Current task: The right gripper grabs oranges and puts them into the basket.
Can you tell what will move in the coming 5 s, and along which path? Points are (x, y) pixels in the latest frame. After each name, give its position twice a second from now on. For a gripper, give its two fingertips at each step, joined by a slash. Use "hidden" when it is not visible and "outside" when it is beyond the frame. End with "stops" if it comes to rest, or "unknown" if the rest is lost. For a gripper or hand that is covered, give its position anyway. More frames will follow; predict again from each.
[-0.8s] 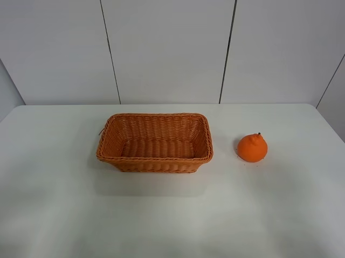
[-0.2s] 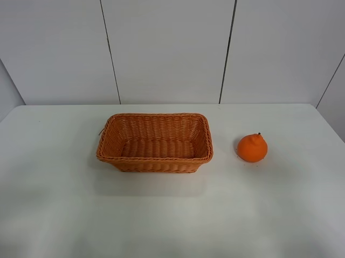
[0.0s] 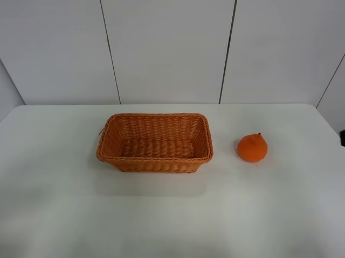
orange: (252, 148) (252, 148) (252, 148) (252, 148) (254, 145) (259, 114) (229, 98) (182, 114) (159, 137) (156, 140) (155, 141)
black right gripper: (343, 146)/(344, 144) (274, 127)/(315, 124) (255, 134)/(291, 132) (240, 145)/(272, 143) (243, 147)/(266, 143) (252, 116)/(269, 111) (221, 101)/(239, 95) (175, 115)/(192, 110) (159, 129)/(177, 124) (171, 111)/(197, 103) (198, 96)/(229, 90)

